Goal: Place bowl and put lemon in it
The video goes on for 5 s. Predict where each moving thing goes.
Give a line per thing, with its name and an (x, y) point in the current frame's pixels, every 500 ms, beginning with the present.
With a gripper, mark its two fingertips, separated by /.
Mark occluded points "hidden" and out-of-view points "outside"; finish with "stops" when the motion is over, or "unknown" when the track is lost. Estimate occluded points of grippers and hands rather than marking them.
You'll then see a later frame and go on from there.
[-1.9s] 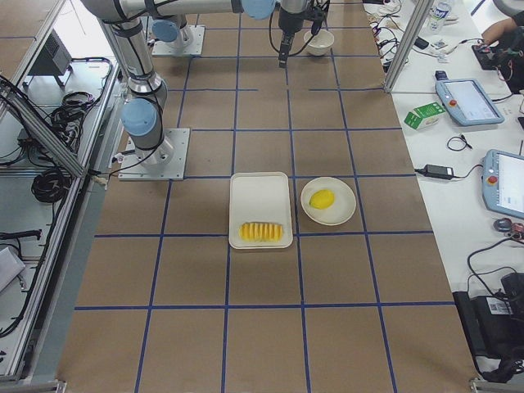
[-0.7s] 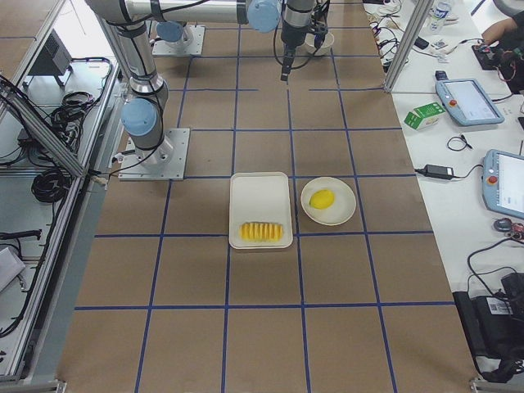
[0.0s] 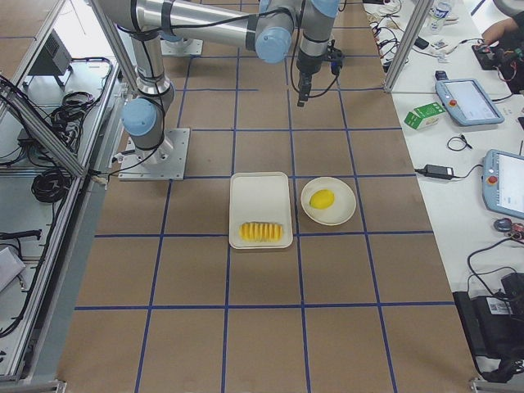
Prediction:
small white bowl: hidden hidden (319, 42) (319, 42) (319, 42) (320, 43) (321, 43) hidden hidden hidden (287, 79)
yellow lemon: (322, 199) (322, 199) (322, 199) (322, 199) (322, 199) (322, 199) (321, 195) (320, 174) (318, 153) (317, 132) (316, 110)
left gripper: (300, 106)/(301, 97) (317, 145)/(316, 134) (330, 174)/(326, 161) (335, 187)/(325, 172) (339, 200)/(324, 183) (334, 204)/(322, 189) (330, 203)/(321, 189) (328, 182)/(321, 169) (325, 161)/(320, 148) (322, 140)/(319, 127) (320, 118)/(318, 104)
right gripper: (317, 39)/(317, 34) (317, 40)/(317, 35) (318, 40)/(318, 35) (319, 40)/(319, 36) (319, 39)/(320, 36) (318, 39)/(319, 36) (315, 40)/(315, 37) (304, 49)/(305, 46) (293, 58)/(294, 55) (287, 66)/(288, 63) (286, 72)/(287, 69)

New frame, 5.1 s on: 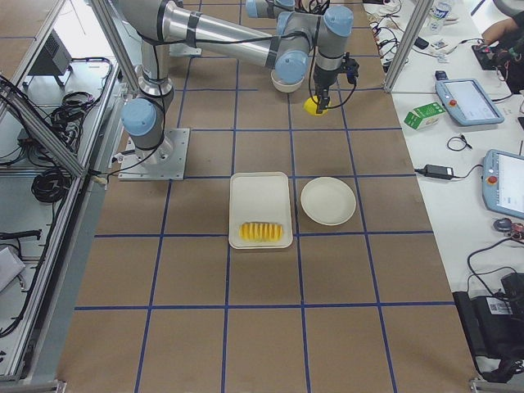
yellow lemon: (316, 106) (314, 94) (305, 73) (300, 65) (299, 68) (295, 71) (291, 74) (288, 78) stops
left gripper: (319, 113)/(318, 100) (316, 101)/(315, 88) (306, 80)/(306, 68) (300, 72)/(300, 60) (300, 75)/(300, 63) (295, 77)/(295, 66) (292, 79)/(292, 68) (291, 80)/(291, 71) (296, 78)/(296, 68) (293, 77)/(293, 67) (286, 76)/(287, 66)
right gripper: (286, 74)/(287, 70) (287, 58)/(288, 53) (290, 42)/(291, 37) (292, 34)/(292, 29) stops

